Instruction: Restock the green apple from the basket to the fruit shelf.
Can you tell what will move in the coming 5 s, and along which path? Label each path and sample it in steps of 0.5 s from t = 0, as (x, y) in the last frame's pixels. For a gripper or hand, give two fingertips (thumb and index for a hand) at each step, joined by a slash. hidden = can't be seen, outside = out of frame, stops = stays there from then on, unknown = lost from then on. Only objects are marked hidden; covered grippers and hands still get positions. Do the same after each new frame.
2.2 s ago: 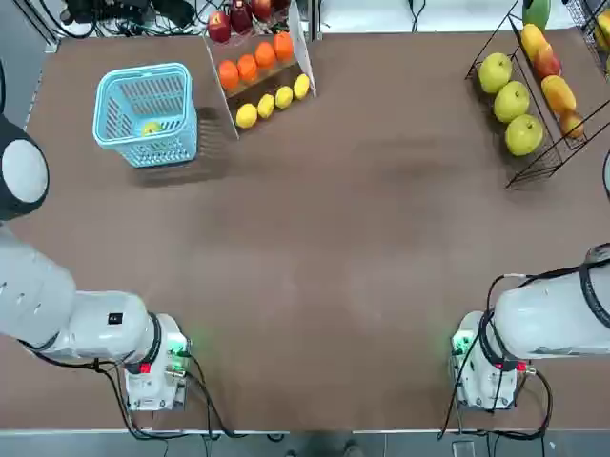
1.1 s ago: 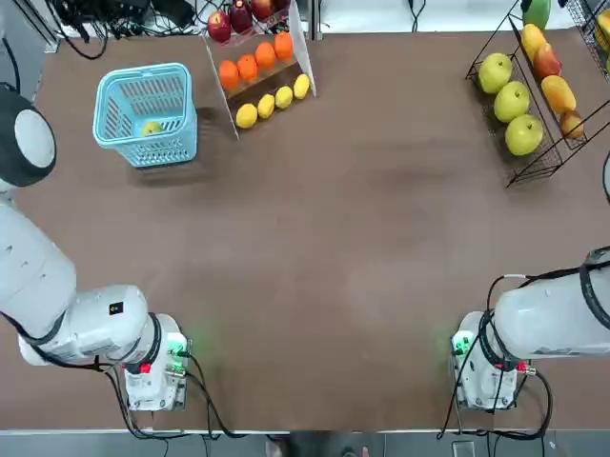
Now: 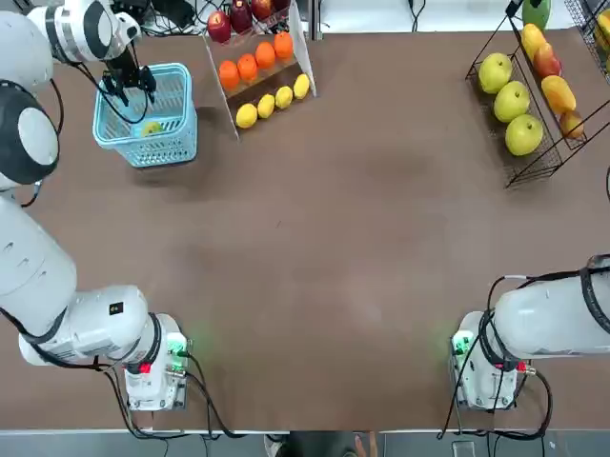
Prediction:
green apple: (152, 133) (152, 133) (152, 133) (152, 133) (152, 133) (152, 133) (151, 133) (150, 132) (143, 113) (131, 81) (178, 56)
left gripper: (127, 106)/(153, 101) (130, 125)/(156, 121) (132, 134)/(157, 129) (134, 136)/(159, 130) (135, 136)/(160, 130) (137, 136)/(161, 129) (138, 135)/(161, 129) (138, 134)/(162, 129) (130, 114)/(154, 108) (116, 83)/(142, 74) (164, 62)/(186, 45)
right gripper: (509, 15)/(536, 5) (495, 21)/(504, 2) (484, 34)/(483, 10) (463, 38)/(459, 12) (448, 37)/(444, 11) (423, 35)/(419, 7) (413, 47)/(408, 17) (403, 58)/(396, 28) (396, 58)/(390, 26) (391, 49)/(388, 15) (384, 50)/(383, 15)
human hand on the left: outside outside outside outside outside outside outside (350, 451)/(347, 435) (335, 442)/(328, 428) (309, 428)/(297, 416) (297, 444)/(288, 433)
human hand on the right: (357, 436)/(372, 430) (358, 437)/(370, 427) (356, 445)/(369, 431) (357, 450)/(367, 434) (357, 445)/(365, 429) (357, 444)/(364, 431) (353, 445)/(359, 431) (349, 447)/(353, 431) (334, 440)/(341, 427) (311, 428)/(324, 420) (311, 442)/(322, 436)

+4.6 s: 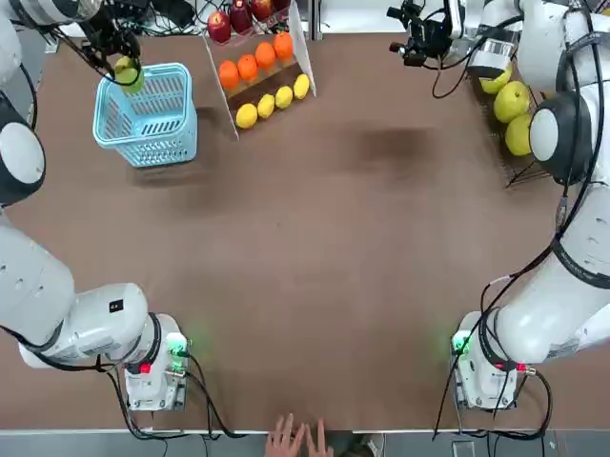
green apple: (129, 75) (191, 51) (246, 31) (304, 45) (342, 60) (354, 69) (359, 73) (361, 74) (376, 64) (390, 54) (408, 38)
left gripper: (113, 76)/(139, 67) (177, 59)/(198, 39) (234, 42)/(252, 17) (293, 58)/(311, 29) (332, 75)/(349, 43) (344, 84)/(362, 52) (348, 88)/(367, 57) (349, 89)/(368, 57) (311, 68)/(330, 38) (273, 47)/(292, 20) (218, 32)/(238, 9)
right gripper: (390, 48)/(387, 12) (383, 50)/(382, 16) (391, 59)/(388, 30) (379, 75)/(375, 46) (367, 87)/(368, 56) (362, 92)/(367, 60) (358, 95)/(365, 61) (356, 93)/(364, 61) (370, 84)/(381, 53) (385, 75)/(398, 44) (404, 60)/(417, 28)
human hand on the left: (304, 425)/(291, 414) (295, 449)/(287, 438) (285, 436)/(274, 423) (286, 444)/(277, 427) outside outside outside outside outside outside outside
human hand on the right: (307, 426)/(320, 419) (312, 446)/(322, 441) (308, 431)/(316, 423) outside outside outside outside outside outside outside outside

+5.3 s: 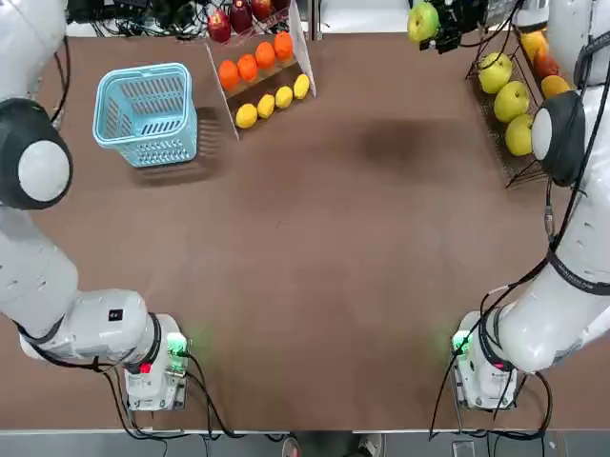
green apple: (423, 23) (441, 16) (466, 2) hidden hidden hidden hidden hidden hidden hidden hidden
left gripper: (172, 29)/(191, 10) (132, 23)/(157, 10) outside outside outside outside outside outside outside outside outside
right gripper: (420, 47)/(431, 12) (440, 39)/(450, 6) (471, 19)/(477, 0) outside outside outside outside outside outside outside outside

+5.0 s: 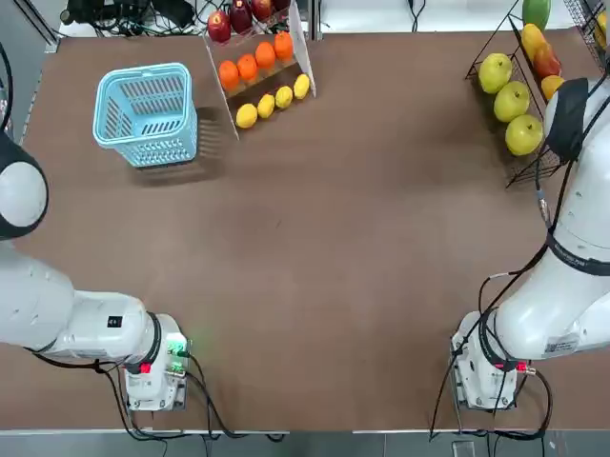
right gripper: outside outside outside outside outside outside outside (513, 10)/(551, 16) (507, 21)/(545, 19) (504, 20)/(541, 15) (505, 16)/(542, 11)

